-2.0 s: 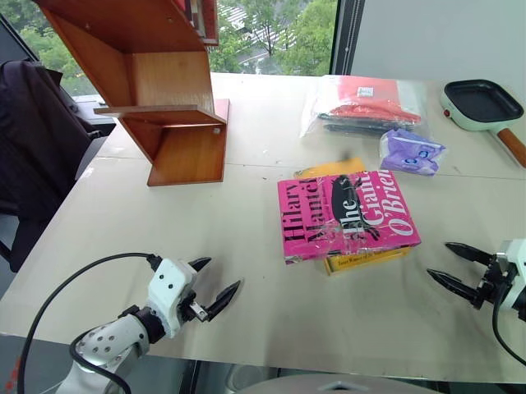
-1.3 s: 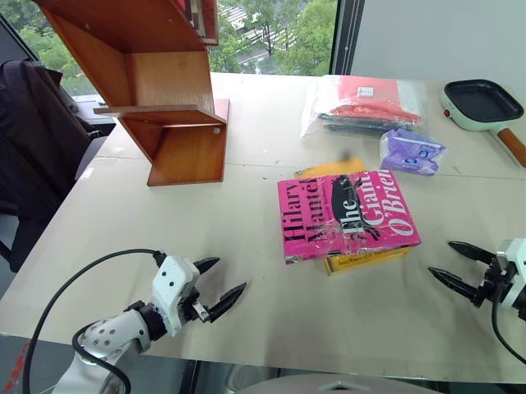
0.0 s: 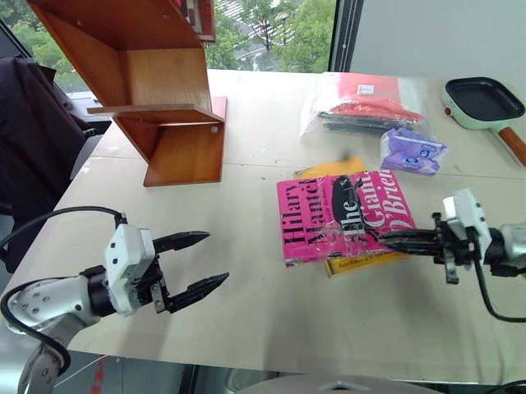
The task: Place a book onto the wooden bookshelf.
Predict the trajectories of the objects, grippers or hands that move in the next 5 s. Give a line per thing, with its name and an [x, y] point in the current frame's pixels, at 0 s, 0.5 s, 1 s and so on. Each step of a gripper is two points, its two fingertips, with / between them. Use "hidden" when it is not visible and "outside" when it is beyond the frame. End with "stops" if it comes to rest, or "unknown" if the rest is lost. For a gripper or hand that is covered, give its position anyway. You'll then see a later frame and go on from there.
pink book: [344, 214] [342, 214] [341, 214] [334, 209] [331, 195] [336, 196] [331, 197] [324, 197] [326, 205] [323, 211] [328, 211]
left gripper: [210, 234]/[229, 273] [209, 244]/[227, 286] [208, 254]/[226, 299] [207, 258]/[224, 306] [205, 254]/[224, 301] [210, 250]/[227, 298] [209, 243]/[228, 289] [206, 240]/[225, 285] [207, 244]/[225, 287] [210, 245]/[227, 288] [244, 233]/[256, 257]
right gripper: [379, 236]/[378, 240] [352, 249]/[352, 254] [325, 263]/[326, 268] [299, 261]/[300, 265] [285, 222]/[287, 226] [313, 132]/[311, 137] [356, 144]/[356, 149] [373, 161]/[374, 165] [391, 189]/[390, 195] [387, 206]/[386, 210] [421, 203]/[419, 224]

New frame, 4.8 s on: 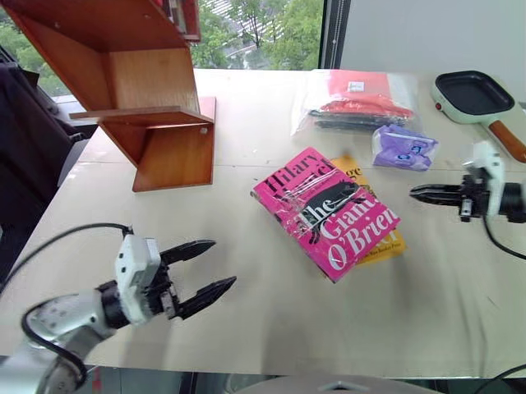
pink book: [325, 212] [331, 211] [333, 210] [336, 209] [314, 163] [321, 107] [268, 88] [184, 90] [138, 82] [110, 93] [118, 98]
left gripper: [216, 242]/[237, 277] [286, 220]/[285, 227] [303, 218]/[294, 236] [318, 215]/[307, 233] [302, 178]/[297, 189] [290, 113]/[287, 125] [242, 78]/[240, 97] [171, 77]/[171, 97] [129, 69]/[129, 89] [104, 85]/[105, 103] [82, 79]/[123, 119]
right gripper: [410, 190]/[409, 195] [438, 222]/[433, 268] [439, 241]/[424, 291] [443, 243]/[424, 291] [450, 223]/[428, 264] [443, 181]/[422, 215] [422, 142]/[407, 173] [390, 118]/[386, 146] [369, 111]/[372, 137] [375, 117]/[373, 147] [381, 114]/[376, 143]

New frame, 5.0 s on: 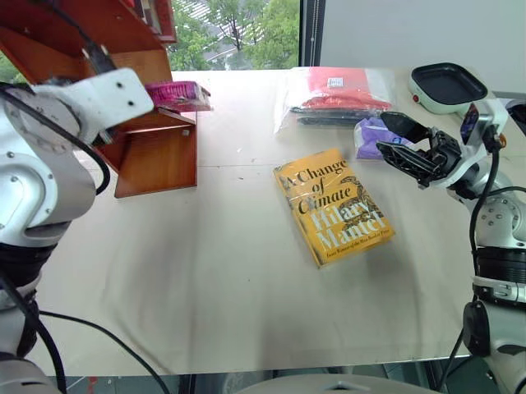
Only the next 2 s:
pink book: [118, 98] [121, 97] [128, 95] [139, 95] [145, 97]
left gripper: [82, 79]/[123, 119] [53, 78]/[103, 118] [98, 77]/[164, 104] [188, 175]/[237, 192] [224, 242]/[255, 258]
right gripper: [381, 114]/[376, 143] [381, 112]/[378, 140] [382, 112]/[380, 141] [410, 178]/[396, 205] [434, 233]/[411, 257]

